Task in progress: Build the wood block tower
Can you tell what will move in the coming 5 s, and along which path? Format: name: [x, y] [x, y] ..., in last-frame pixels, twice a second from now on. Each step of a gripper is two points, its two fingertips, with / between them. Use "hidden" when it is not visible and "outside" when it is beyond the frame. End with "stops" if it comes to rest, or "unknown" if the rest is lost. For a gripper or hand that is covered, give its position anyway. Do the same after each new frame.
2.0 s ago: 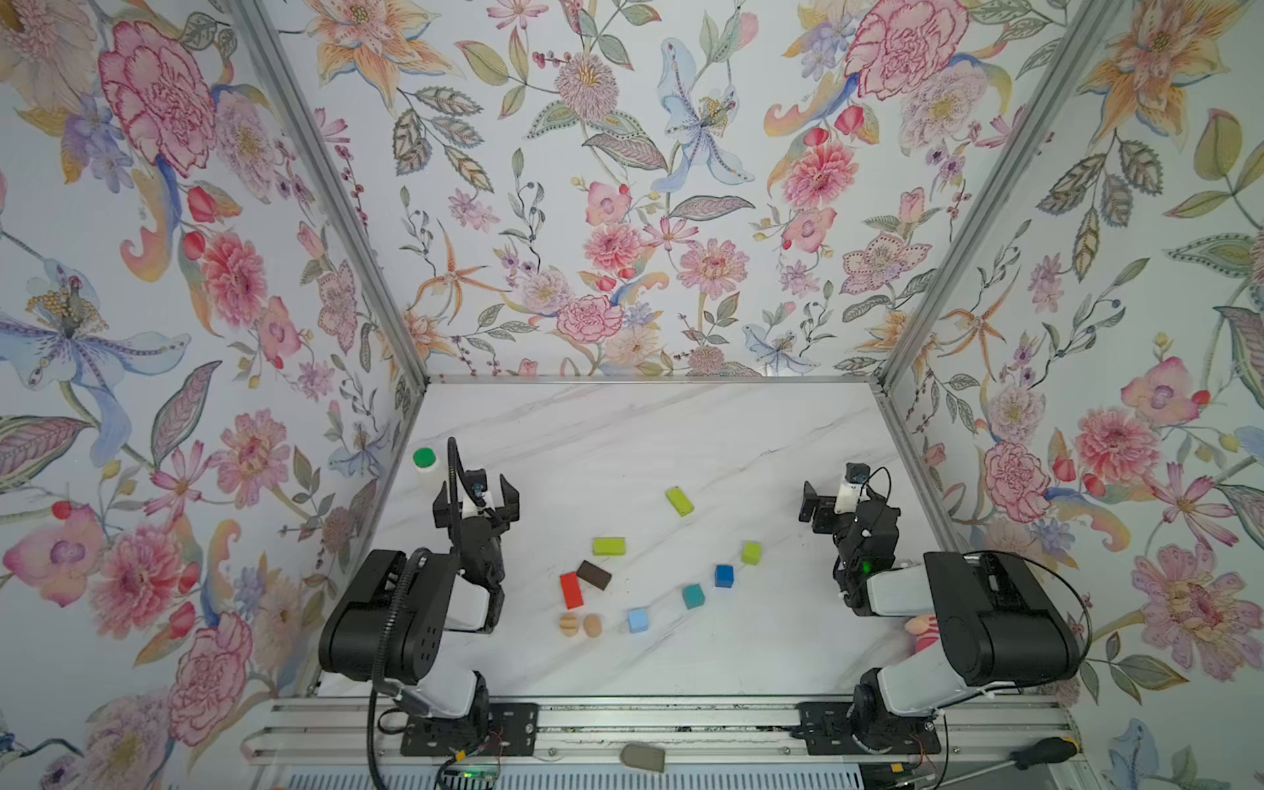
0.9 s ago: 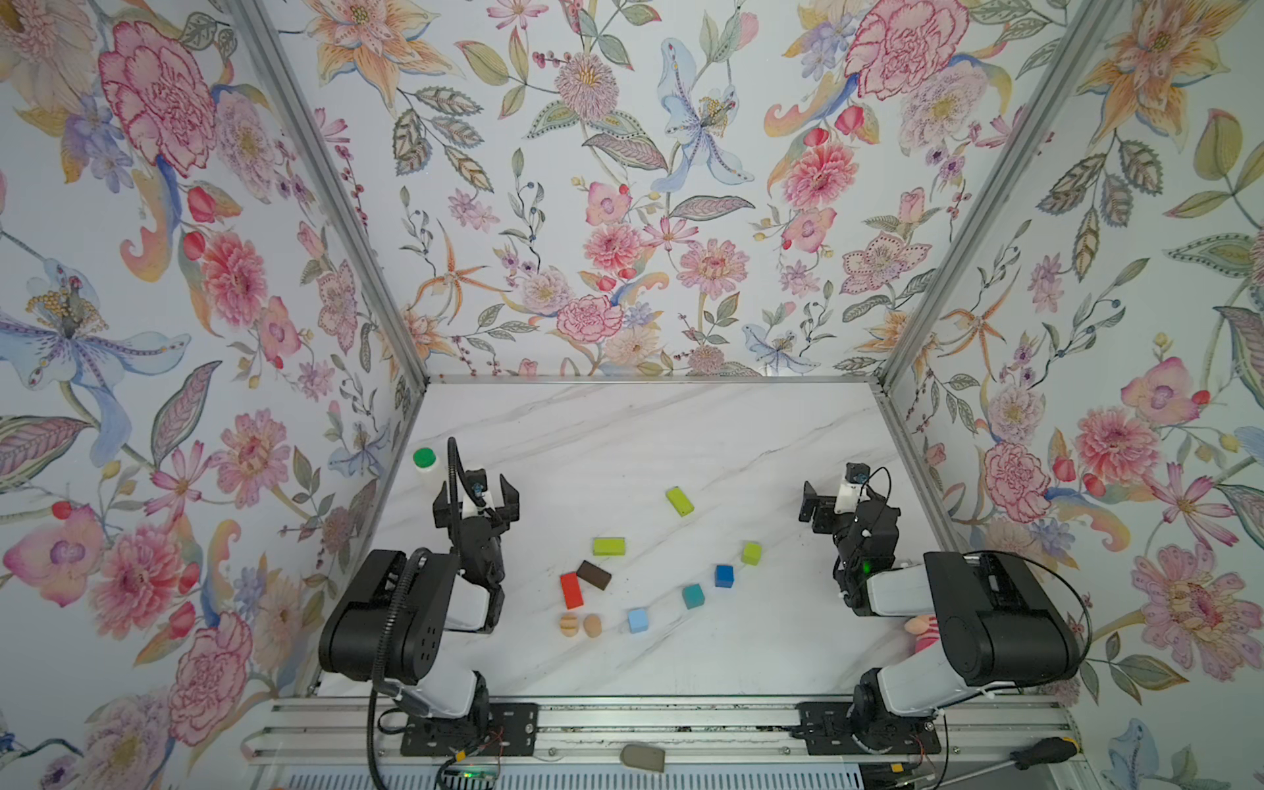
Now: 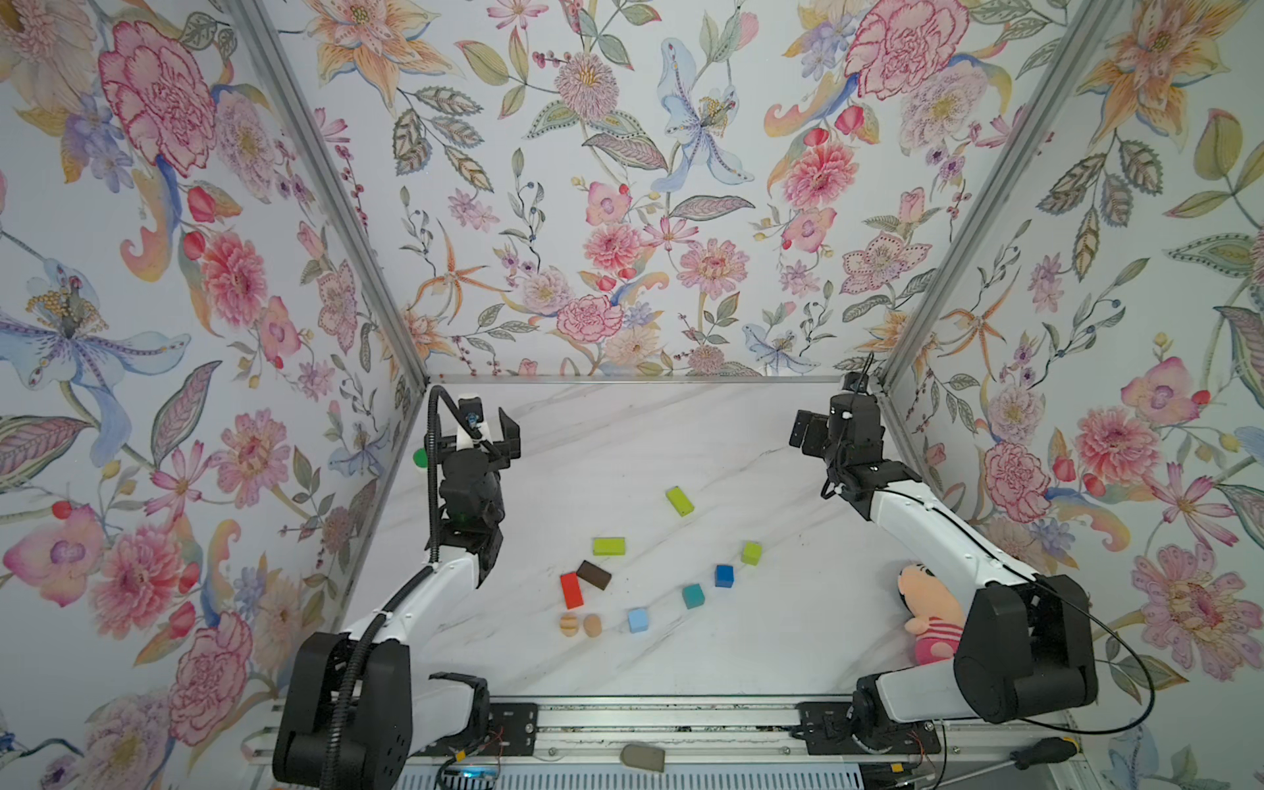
robot's left gripper: [442, 417]/[501, 411] [530, 452]/[588, 458] [538, 469]/[594, 479] [542, 473]/[597, 486] [539, 476]/[594, 488] [538, 475]/[593, 488] [527, 477]/[584, 486] [518, 507]/[574, 512] [524, 535]/[576, 537] [517, 546]/[570, 544] [517, 546]/[570, 545]
robot's right gripper: [803, 418]/[855, 429] [724, 467]/[764, 464] [668, 482]/[701, 476] [665, 496]/[693, 491] [666, 506]/[681, 502] [661, 486]/[674, 484] [671, 482]/[695, 481] [629, 480]/[658, 474] [588, 539]/[624, 523] [593, 552]/[637, 538] [604, 552]/[629, 546]

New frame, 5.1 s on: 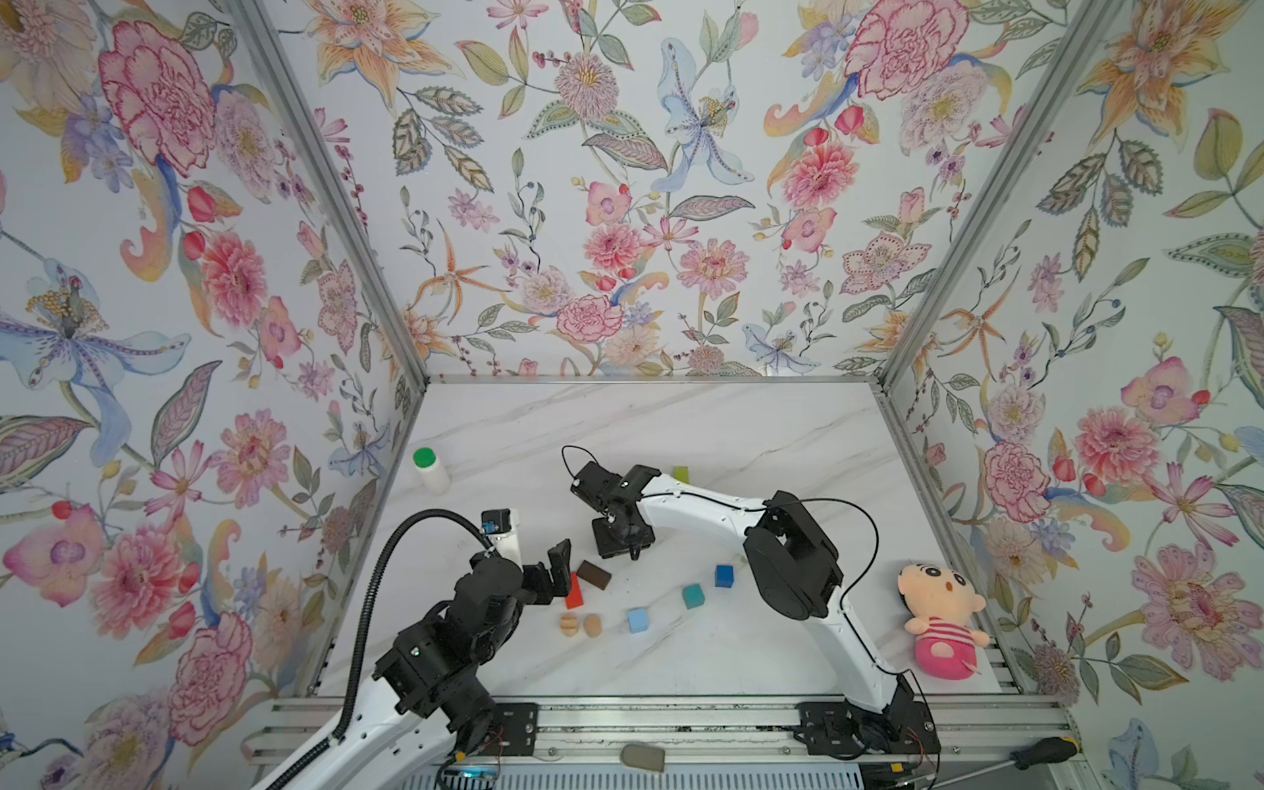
lime green rectangular block: hidden hidden [628, 523] [637, 525] [640, 527] [640, 527] [642, 527] [644, 525] [660, 500] [701, 472] [709, 476]
robot's left gripper: [517, 545]/[570, 544] [532, 531]/[586, 536] [533, 525]/[586, 530] [531, 523]/[585, 527] [532, 520]/[587, 525] [530, 519]/[584, 523] [530, 521]/[584, 525] [536, 518]/[590, 526] [558, 485]/[613, 503] [590, 459]/[642, 477] [601, 444]/[654, 461]
robot's right gripper: [608, 550]/[630, 545] [622, 535]/[655, 528] [606, 513]/[639, 500] [606, 527]/[637, 514] [622, 544]/[654, 531] [619, 539]/[650, 525] [625, 537]/[645, 526] [634, 531]/[646, 525] [650, 504]/[663, 501] [688, 476]/[702, 475] [701, 478]/[714, 477]

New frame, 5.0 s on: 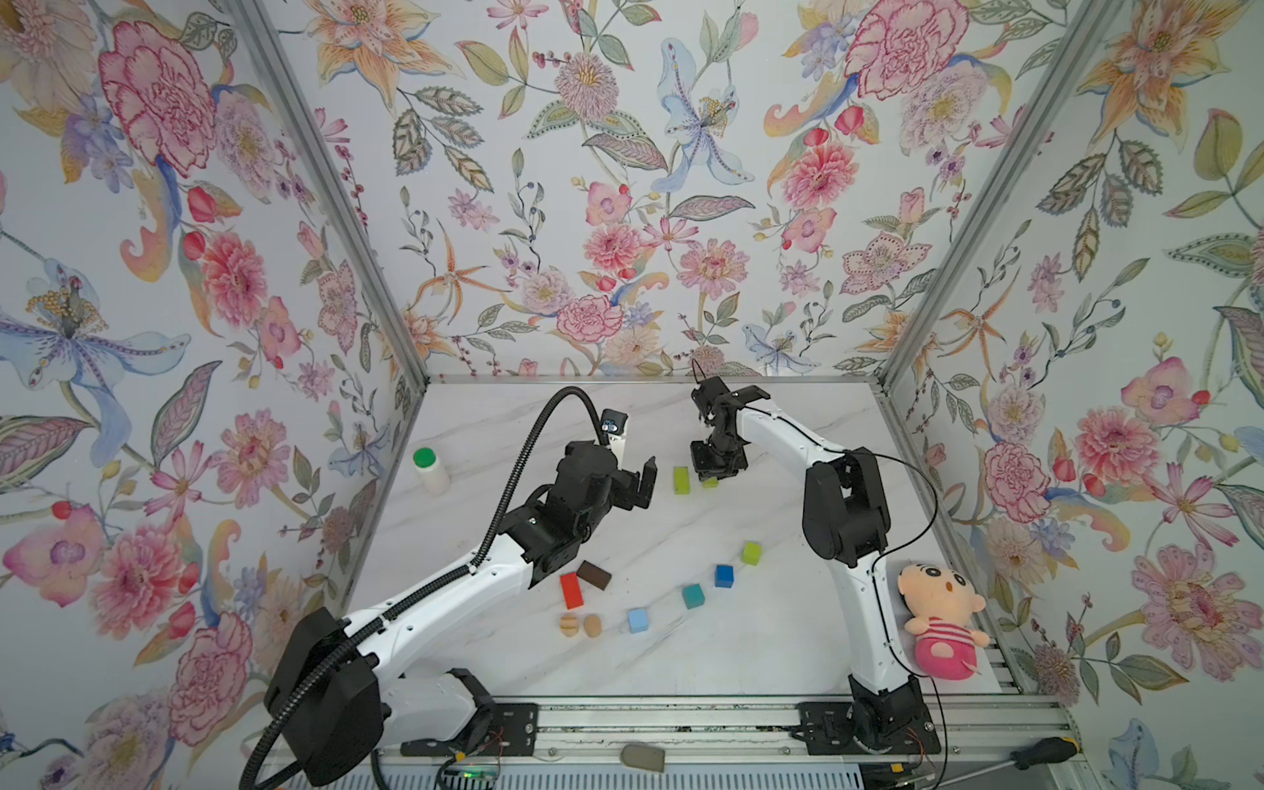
robot's left gripper: [601, 444]/[654, 461] [602, 445]/[655, 462] [602, 444]/[655, 461] [600, 444]/[653, 463] [586, 445]/[639, 464] [573, 447]/[628, 464] [572, 448]/[626, 466] [568, 452]/[623, 470] [561, 459]/[616, 477] [553, 471]/[608, 488] [549, 493]/[602, 508]
robot's right gripper: [701, 478]/[714, 477] [701, 482]/[717, 481] [690, 482]/[722, 482] [678, 473]/[715, 475] [674, 475]/[717, 479] [672, 480]/[713, 482] [682, 481]/[706, 482] [679, 485]/[704, 485] [666, 494]/[705, 492] [677, 463]/[722, 465] [695, 504]/[740, 506]

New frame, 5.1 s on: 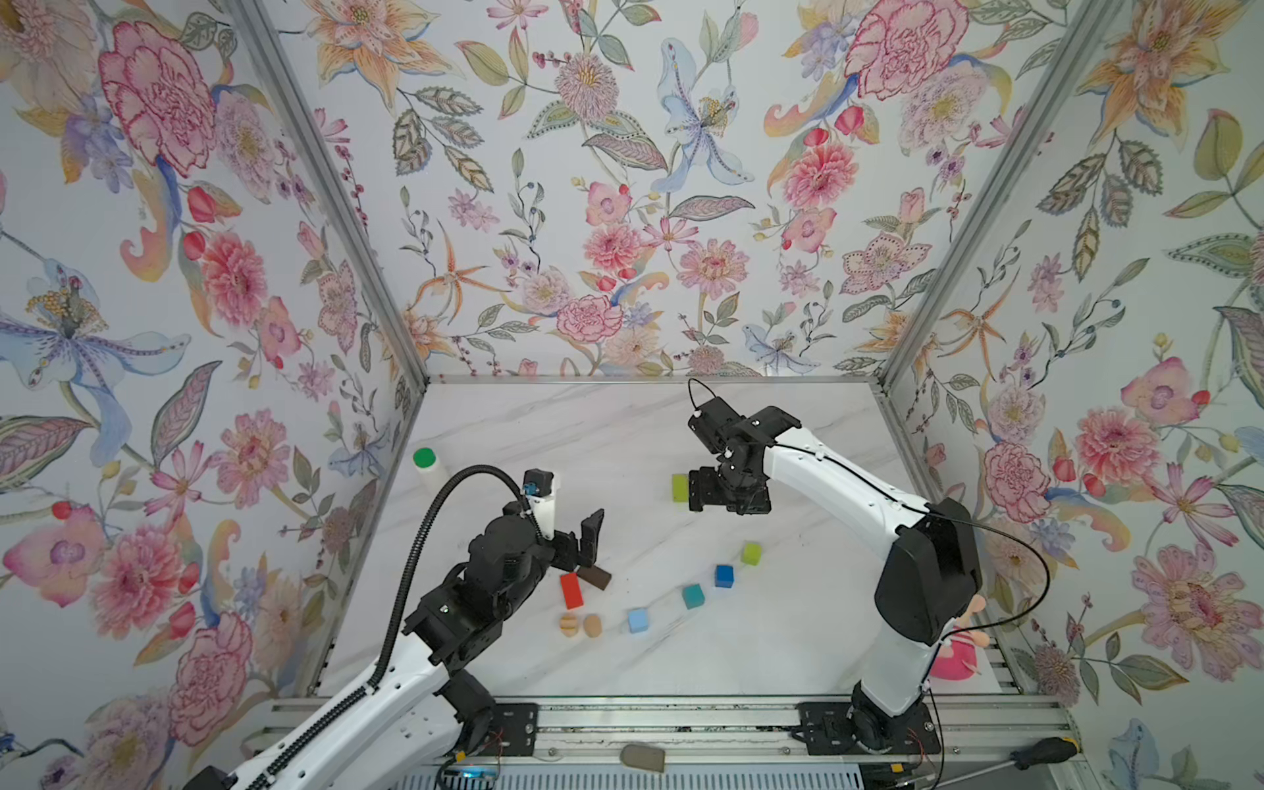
dark blue cube: [725, 577] [725, 577] [725, 577] [725, 577] [725, 577] [725, 577] [725, 577] [725, 577] [724, 575] [723, 572] [709, 543]
robot's left gripper: [549, 498]/[602, 512] [563, 507]/[615, 521] [615, 522]/[665, 546] [600, 526]/[651, 546] [560, 546]/[612, 551] [554, 544]/[607, 551] [562, 536]/[614, 551] [568, 533]/[618, 551] [568, 530]/[619, 547] [572, 523]/[623, 541] [571, 518]/[621, 537]
robot's right gripper: [696, 508]/[742, 510] [706, 523]/[747, 523] [720, 542]/[756, 541] [717, 541]/[758, 543] [700, 524]/[741, 526] [701, 533]/[735, 533] [705, 561]/[738, 561] [709, 571]/[737, 570] [710, 577]/[734, 576] [716, 574]/[733, 574] [702, 545]/[717, 545]

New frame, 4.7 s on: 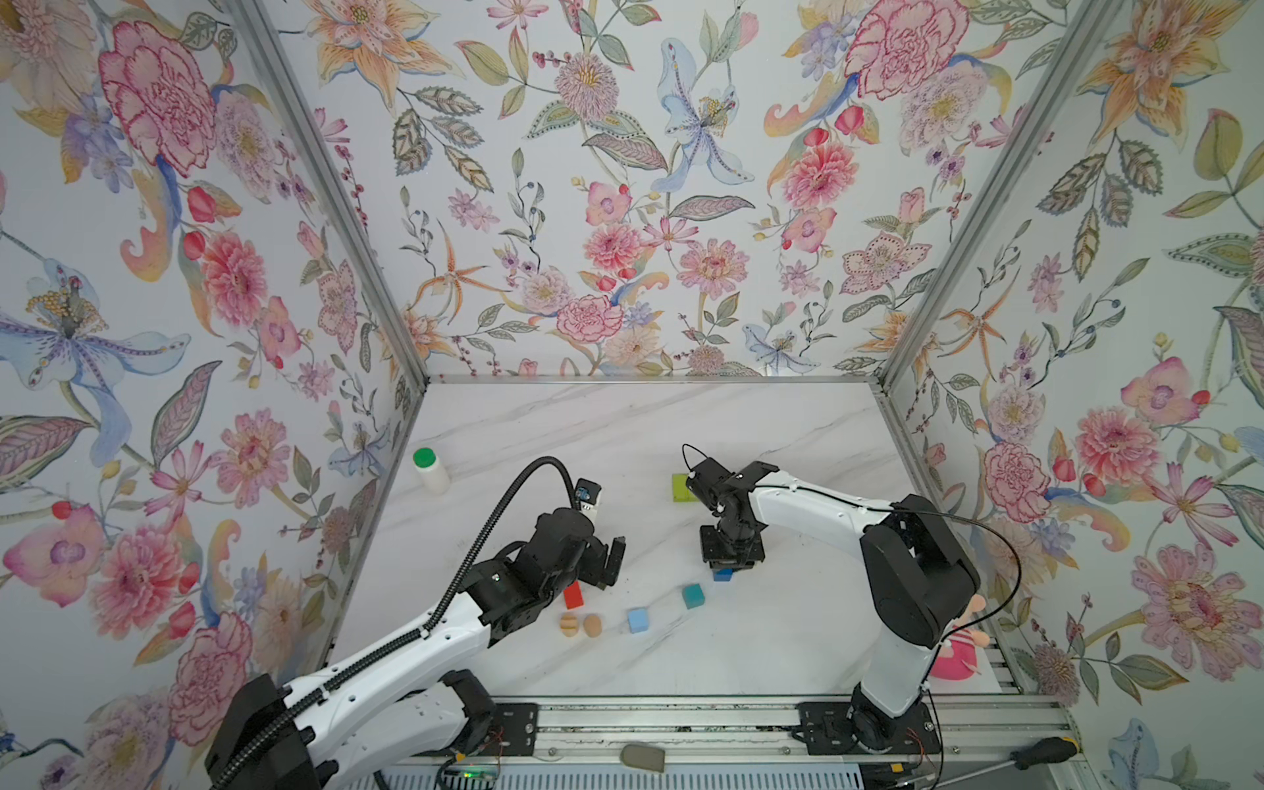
dark blue cube: [723, 571] [697, 519] [685, 478] stops
robot's left gripper: [572, 521]/[623, 541] [570, 511]/[620, 530] [574, 495]/[623, 512] [570, 489]/[618, 506] [568, 488]/[617, 505] [566, 487]/[614, 503] [567, 487]/[614, 504] [566, 487]/[613, 503] [566, 486]/[613, 502] [587, 483]/[634, 503] [613, 524]/[662, 552]
robot's right gripper: [715, 569]/[730, 569] [688, 517]/[702, 518] [677, 474]/[691, 474] [676, 473]/[690, 473] [675, 474]/[689, 474] [674, 474]/[688, 475] [669, 474]/[690, 475] [670, 472]/[690, 472] [676, 453]/[702, 456] [715, 490]/[744, 492] [733, 531]/[771, 534]

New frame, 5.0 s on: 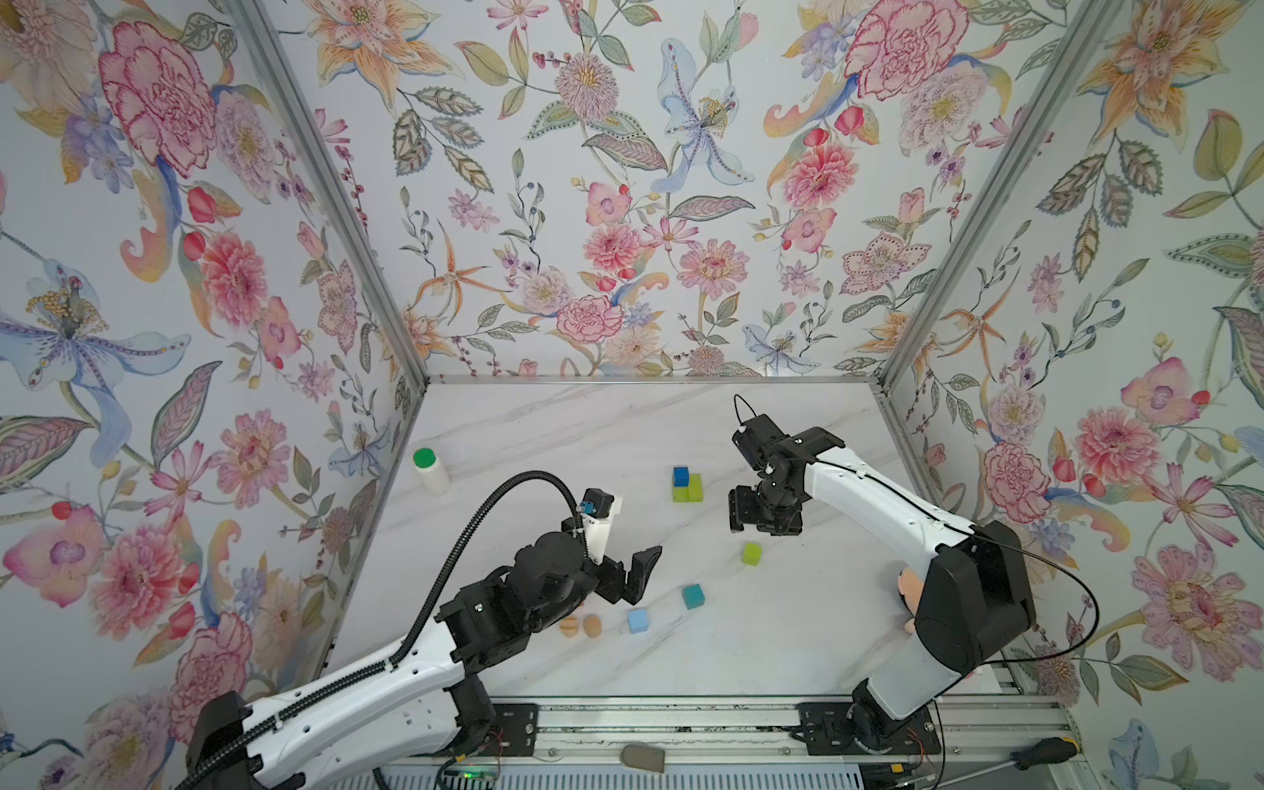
lime green cube: [751, 553] [751, 553] [751, 553] [749, 550] [737, 527] [715, 487] [702, 473] stops
robot's left gripper: [612, 523]/[661, 550] [622, 535]/[671, 566] [623, 527]/[674, 558] [622, 514]/[672, 545] [618, 504]/[668, 533] [614, 492]/[662, 520] [608, 477]/[656, 502] stops
robot's right gripper: [733, 529]/[770, 532] [740, 545]/[775, 550] [736, 549]/[762, 553] [742, 551]/[758, 553] [731, 528]/[745, 530] [707, 487]/[720, 489] [694, 470]/[707, 472] stops

